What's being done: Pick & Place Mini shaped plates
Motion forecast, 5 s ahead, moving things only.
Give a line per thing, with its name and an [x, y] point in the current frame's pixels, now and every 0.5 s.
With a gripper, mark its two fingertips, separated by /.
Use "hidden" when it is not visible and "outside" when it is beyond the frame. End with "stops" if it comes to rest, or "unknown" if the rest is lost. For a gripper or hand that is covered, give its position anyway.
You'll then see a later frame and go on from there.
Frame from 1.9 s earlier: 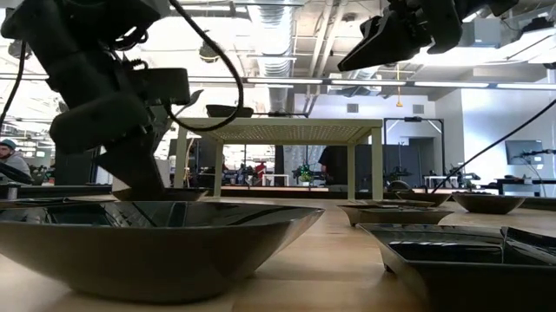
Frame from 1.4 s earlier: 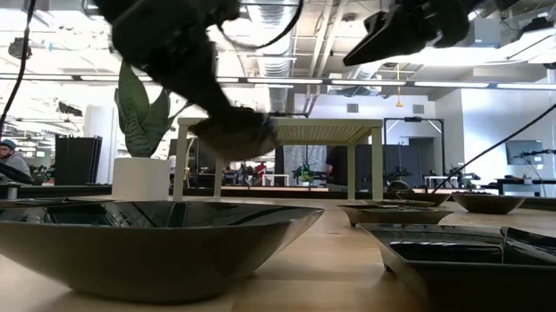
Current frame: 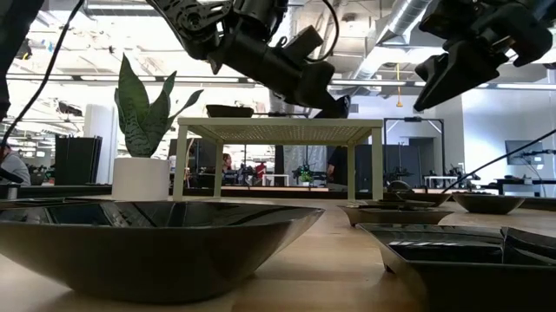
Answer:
robot's left gripper: [337, 106]/[337, 107] [335, 104]/[339, 105] [342, 39]/[347, 36] [273, 21]/[272, 9] [158, 107]/[148, 97] outside outside outside outside outside outside
robot's right gripper: [423, 105]/[416, 107] [423, 104]/[415, 107] [419, 100]/[412, 103] [404, 83]/[398, 87] [395, 75]/[389, 79] [375, 77]/[369, 80] stops

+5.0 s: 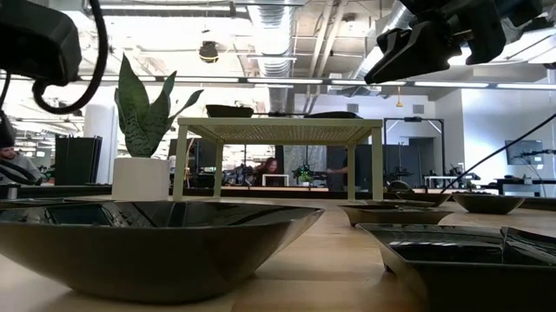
black square mini bowl: hidden hidden hidden hidden [300, 38] [255, 73] [239, 80] [233, 83] [230, 96] [229, 102] [229, 104]
robot's left gripper: outside outside outside [91, 115]/[91, 114] [298, 23]/[298, 23] [239, 64]/[239, 63] [226, 76]/[226, 76] [222, 65]/[222, 65] [226, 86]/[226, 86] [223, 87]/[225, 86] [225, 99]/[227, 98]
robot's right gripper: [373, 79]/[365, 79] [373, 79]/[365, 79] [373, 79]/[366, 80] [373, 79]/[365, 79] [373, 79]/[365, 79] [374, 80]/[366, 80] [374, 80]/[366, 80] [373, 80]/[366, 80] [373, 80]/[365, 79] [373, 80]/[365, 79] [344, 36]/[340, 37]

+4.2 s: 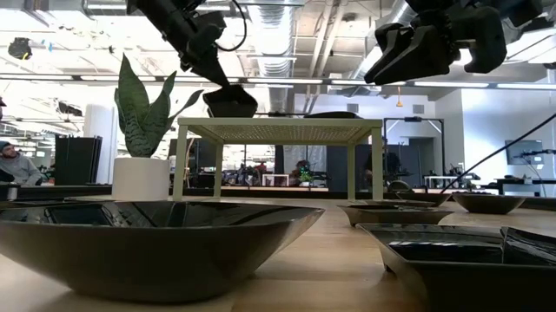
black square mini bowl: [229, 101] [229, 103] [229, 105] [223, 103] [229, 91] [219, 89] [220, 99] [222, 108] stops
robot's left gripper: [225, 86]/[226, 86] [223, 87]/[225, 86] [227, 106]/[229, 105] [226, 97]/[226, 97] [231, 89]/[231, 89] [222, 80]/[222, 80] [229, 94]/[230, 94] [234, 89]/[236, 89] [257, 47]/[257, 43] [244, 72]/[241, 66] [249, 77]/[246, 71]
robot's right gripper: [373, 80]/[365, 79] [370, 74]/[362, 73] [343, 44]/[340, 45] [344, 48]/[340, 49] [344, 48]/[340, 49] [344, 49]/[340, 49] [344, 49]/[340, 49] [344, 49]/[340, 49] [344, 48]/[341, 49] [377, 32]/[368, 39] [474, 86]/[455, 102]

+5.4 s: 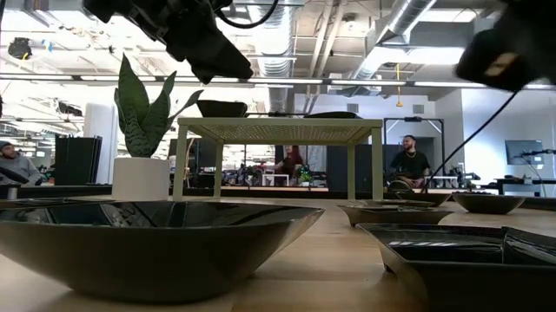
black square mini bowl: hidden hidden hidden hidden hidden hidden hidden hidden [547, 169] [482, 151] [401, 128]
robot's left gripper: [251, 76]/[249, 69] [252, 74]/[250, 67] [260, 69]/[260, 62] [262, 65]/[262, 58] [262, 65]/[261, 58] [262, 65]/[261, 58] [262, 65]/[261, 58] [262, 65]/[261, 58] [263, 53]/[262, 43] outside [286, 39]/[281, 28]
robot's right gripper: outside outside outside outside outside outside outside outside outside [524, 66]/[524, 67] [404, 106]/[404, 106]

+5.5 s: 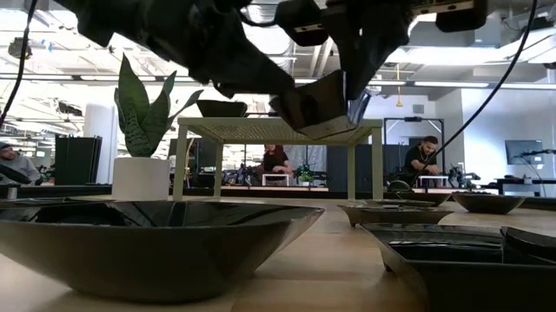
black square mini bowl: [320, 106] [311, 113] [299, 115] [272, 92] [246, 68] [225, 54] [224, 76] [223, 99] [222, 107] stops
robot's left gripper: [294, 92]/[293, 88] [293, 109]/[293, 107] [292, 110]/[292, 110] [292, 111]/[292, 111] [278, 44]/[278, 44] [216, 51]/[216, 51] [209, 84]/[209, 84] [209, 84]/[209, 84] [222, 61]/[222, 60] [229, 63]/[226, 58] [237, 78]/[234, 73]
robot's right gripper: [349, 99]/[349, 99] [345, 100]/[345, 100] [338, 99]/[325, 99] [367, 53]/[349, 53] [423, 53]/[408, 57] [416, 81]/[404, 84] [416, 82]/[404, 84] [416, 82]/[404, 84] [416, 82]/[403, 84] [403, 88]/[394, 93] [414, 146]/[400, 147]

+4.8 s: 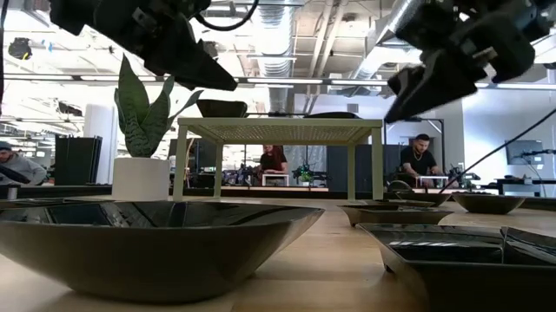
black shallow mini plate: [393, 206] [392, 206] [389, 206] [386, 206] [385, 206] [385, 206] [379, 201] [310, 133] [299, 126] [287, 120] [278, 115]
robot's left gripper: [236, 87]/[233, 83] [239, 72]/[236, 67] [241, 68]/[238, 63] [241, 67]/[238, 62] [241, 66]/[238, 61] [242, 65]/[239, 60] [243, 64]/[240, 58] [243, 63]/[240, 58] [248, 51]/[245, 45] [250, 46]/[247, 40] [250, 45]/[248, 38]
robot's right gripper: [397, 117]/[387, 120] [422, 185]/[407, 182] [416, 215]/[408, 211] [391, 164]/[390, 163] [396, 157]/[394, 157] [403, 219]/[390, 212] [390, 211]/[389, 210] [320, 131]/[320, 130] [278, 87]/[278, 87] [288, 108]/[288, 107] [283, 108]/[283, 106]

